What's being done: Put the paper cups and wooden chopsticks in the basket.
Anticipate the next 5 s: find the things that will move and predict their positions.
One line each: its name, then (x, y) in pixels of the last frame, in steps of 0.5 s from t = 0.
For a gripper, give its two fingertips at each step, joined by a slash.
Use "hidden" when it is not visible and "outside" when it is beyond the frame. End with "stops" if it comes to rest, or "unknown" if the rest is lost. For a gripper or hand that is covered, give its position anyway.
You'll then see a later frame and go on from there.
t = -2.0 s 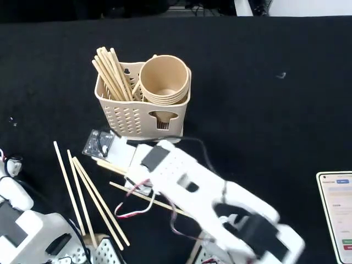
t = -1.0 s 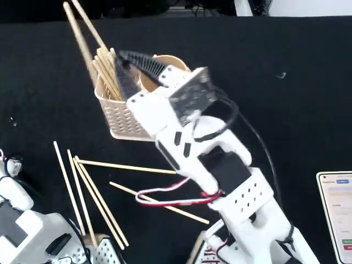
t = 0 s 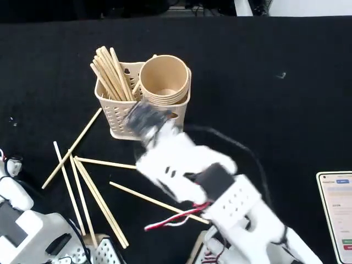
wooden chopstick: (159, 202) hidden hidden hidden hidden (135, 177) (123, 124) (112, 70) (115, 60) (108, 93) (108, 93)
wooden chopstick: (127, 166) (127, 166) (127, 166) hidden hidden (133, 174) (124, 120) (115, 66) (125, 53) (127, 77) (128, 77)
left gripper: (4, 179)/(8, 175) (4, 179)/(8, 175) (4, 179)/(8, 175) (4, 179)/(8, 175) (4, 179)/(8, 175) (4, 179)/(8, 175) (4, 179)/(8, 175) (4, 179)/(8, 175) (4, 179)/(9, 175) (8, 173)/(19, 167) (26, 167)/(43, 159)
right gripper: (131, 132)/(137, 127) (143, 203)/(149, 181) (139, 197)/(145, 168) (124, 180)/(129, 164) (120, 173)/(122, 166) (120, 178)/(122, 170) (114, 128)/(121, 121) (109, 79)/(120, 71) (115, 56)/(133, 45) (134, 97)/(158, 82) (164, 149)/(183, 138)

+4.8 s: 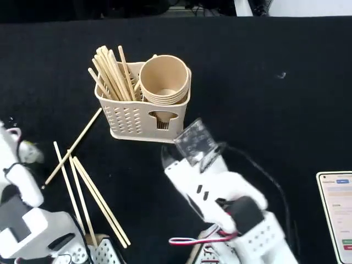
wooden chopstick: (99, 203) (99, 203) (100, 203) (90, 197) (67, 171) (39, 134) (36, 108) (70, 97) (104, 86) (111, 84) (111, 84)
wooden chopstick: (102, 201) (103, 201) (103, 201) (93, 196) (68, 170) (40, 132) (38, 104) (73, 93) (109, 81) (116, 79) (116, 79)
wooden chopstick: (72, 148) (72, 148) (72, 148) (69, 146) (55, 138) (48, 133) stops
left gripper: (14, 165)/(33, 157) (44, 170)/(59, 163) (74, 175)/(85, 170) (73, 171)/(80, 167) (42, 147)/(47, 143) (13, 114)/(15, 110) (11, 85)/(15, 81) (39, 59)/(53, 55) (68, 33)/(90, 28) (15, 49)/(32, 44) (10, 124)/(31, 116)
right gripper: (163, 146)/(184, 135) (164, 153)/(182, 142) (164, 160)/(179, 150) stops

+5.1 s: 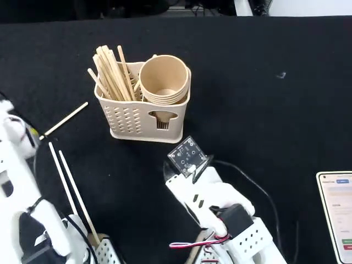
wooden chopstick: (67, 188) (67, 188) (67, 188) (64, 188) (51, 182) (48, 162) (53, 159) (56, 157) stops
wooden chopstick: (80, 197) (80, 197) (80, 197) (77, 198) (68, 200) (63, 205) (63, 204) (64, 204) (64, 204) (62, 204) (52, 199)
left gripper: (12, 142)/(35, 132) (36, 158)/(60, 149) (55, 174)/(79, 165) (52, 180)/(67, 174) (39, 160)/(46, 158) (23, 117)/(32, 114) (32, 142)/(51, 137) (44, 173)/(68, 164) (40, 182)/(56, 175) (35, 190)/(44, 184) (29, 182)/(34, 178)

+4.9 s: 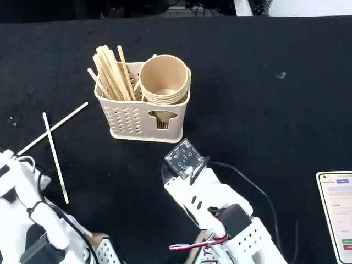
wooden chopstick: (56, 157) (56, 157) (57, 158) (57, 158) (48, 161) (29, 174) (33, 184) hidden hidden hidden hidden
wooden chopstick: (54, 206) (46, 173) (51, 160) (51, 160) (48, 158) (23, 161) (20, 173) (18, 176) hidden hidden hidden
left gripper: (29, 190)/(34, 185) (29, 151)/(35, 147) (39, 151)/(64, 141) (37, 156)/(62, 147) (41, 158)/(47, 154) (15, 163)/(23, 158) (16, 176)/(25, 169) (19, 188)/(37, 178) (15, 197)/(34, 182) (12, 201)/(28, 185) (12, 200)/(25, 188)

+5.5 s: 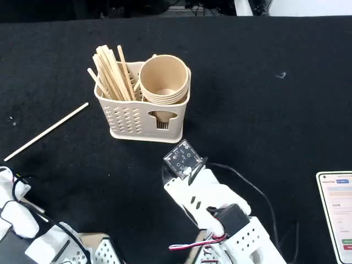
left gripper: (12, 196)/(18, 191) (3, 196)/(9, 190) (2, 193)/(8, 186) (0, 188)/(7, 180) (0, 187)/(5, 179) (0, 187)/(4, 180) (0, 186)/(2, 179) outside outside outside outside

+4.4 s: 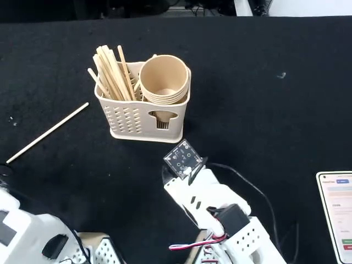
wooden chopstick: hidden hidden hidden (59, 28) (102, 36) (112, 91) stops
wooden chopstick: hidden hidden hidden (61, 27) (104, 36) (125, 78) stops
wooden chopstick: (47, 133) (47, 133) (47, 133) (47, 133) (47, 133) (47, 133) (47, 133) (47, 133) (39, 140) (19, 164) (5, 183)
left gripper: outside outside outside (46, 20)/(58, 17) (95, 33)/(108, 30) (48, 47)/(70, 39) (14, 103)/(28, 103) (39, 125)/(50, 132) (37, 136)/(42, 140) (19, 155)/(24, 158) (5, 170)/(11, 172)

